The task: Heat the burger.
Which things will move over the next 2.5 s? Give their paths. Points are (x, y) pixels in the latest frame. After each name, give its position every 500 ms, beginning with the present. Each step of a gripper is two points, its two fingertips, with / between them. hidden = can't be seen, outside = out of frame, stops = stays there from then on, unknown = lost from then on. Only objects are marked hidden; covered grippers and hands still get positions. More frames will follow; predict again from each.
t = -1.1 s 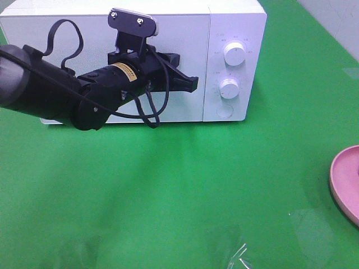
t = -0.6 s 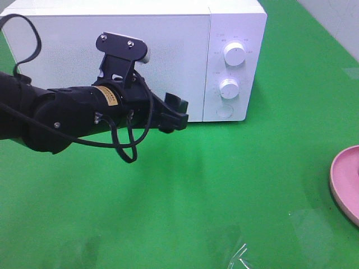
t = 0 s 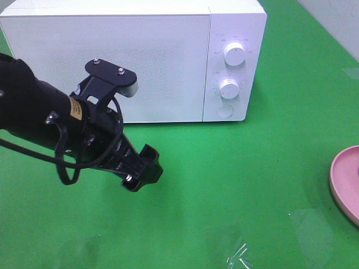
black robot gripper: (156, 179)/(159, 156) (91, 180)/(92, 149) outside outside outside outside

